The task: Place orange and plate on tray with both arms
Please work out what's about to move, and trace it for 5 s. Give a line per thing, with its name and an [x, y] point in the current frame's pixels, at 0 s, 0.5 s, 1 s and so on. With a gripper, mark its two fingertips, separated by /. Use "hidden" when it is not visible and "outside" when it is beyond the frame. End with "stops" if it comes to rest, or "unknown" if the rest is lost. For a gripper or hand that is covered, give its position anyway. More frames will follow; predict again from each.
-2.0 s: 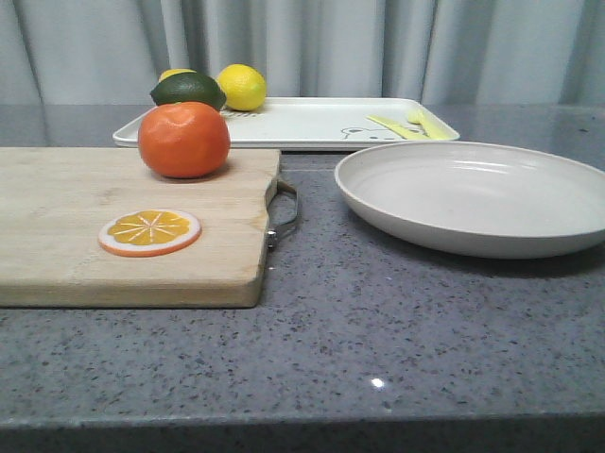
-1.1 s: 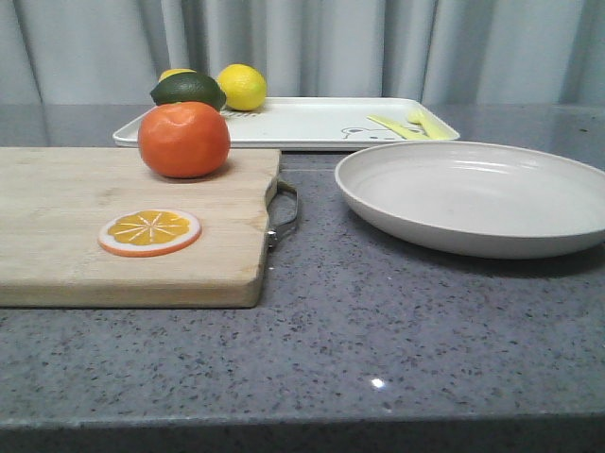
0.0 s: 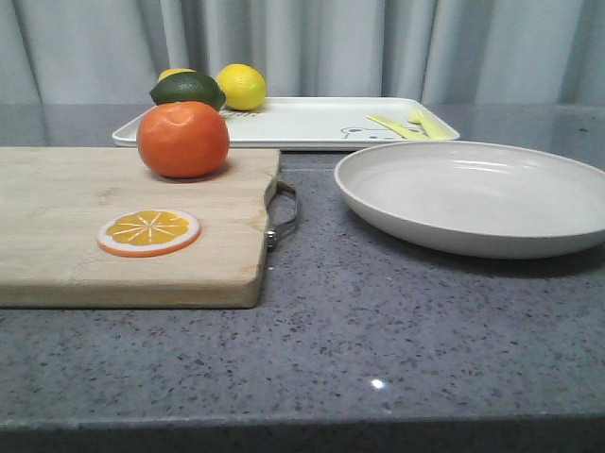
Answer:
whole orange: [183, 140] [183, 140] [183, 140] [183, 140] [183, 140] [183, 140] [183, 140] [188, 137] [252, 101] [396, 137] [464, 167]
robot's left gripper: outside outside outside outside outside [75, 21]/[144, 11] [160, 106]/[222, 96] [172, 132]/[224, 123] [216, 104]/[265, 95] [409, 120]/[471, 114] [446, 151]/[511, 150]

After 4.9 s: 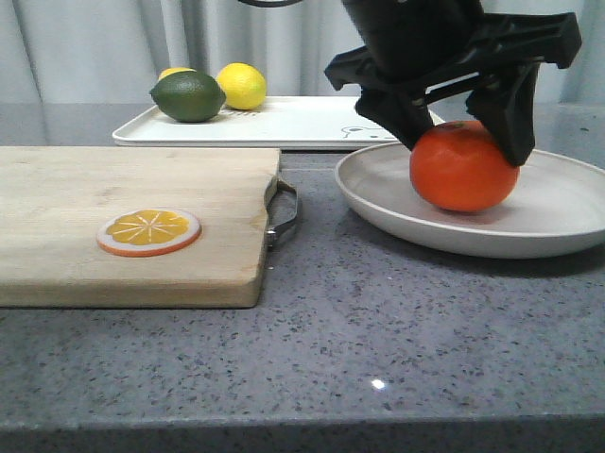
whole orange: [463, 166] [465, 173] [466, 175] [466, 175] [466, 175] [466, 175] [466, 175] [466, 175] [445, 151] [411, 112] [374, 81]
round off-white plate: [476, 198] [476, 198] [476, 198] [476, 198] [476, 198] [476, 198] [476, 198] [476, 198] [459, 174] [430, 134] [397, 101]
robot's left gripper: [446, 152]/[511, 151] [442, 151]/[517, 150] [442, 119]/[518, 112] outside outside outside outside stops
robot's right gripper: outside outside outside outside outside outside outside [600, 149]/outside [594, 188]/outside [585, 177]/[592, 179] [504, 87]/[508, 89]

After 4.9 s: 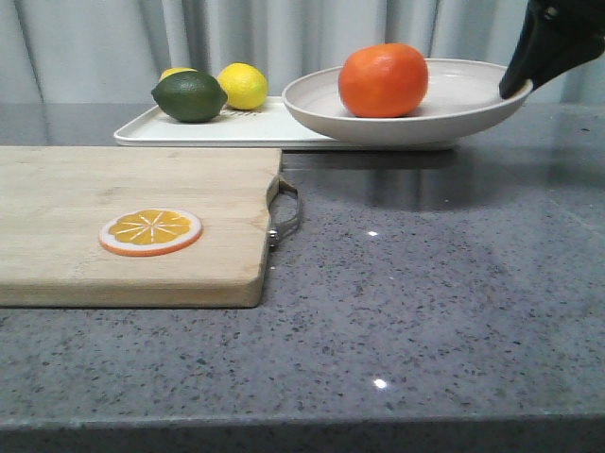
whole orange: [383, 81] [340, 78] [298, 79] [286, 97] [282, 103] stops
round off-white plate: [406, 102] [358, 96] [311, 93] [299, 109] [298, 116] stops
robot's right gripper: [523, 93]/[527, 95] [435, 71]/[438, 73] [391, 96]/[394, 98] [379, 113]/[382, 115] [375, 112]/[386, 118] [375, 115]/[391, 123] [394, 74]/[408, 80] [427, 51]/[427, 51] [480, 22]/[480, 22] [570, 2]/[570, 2] outside

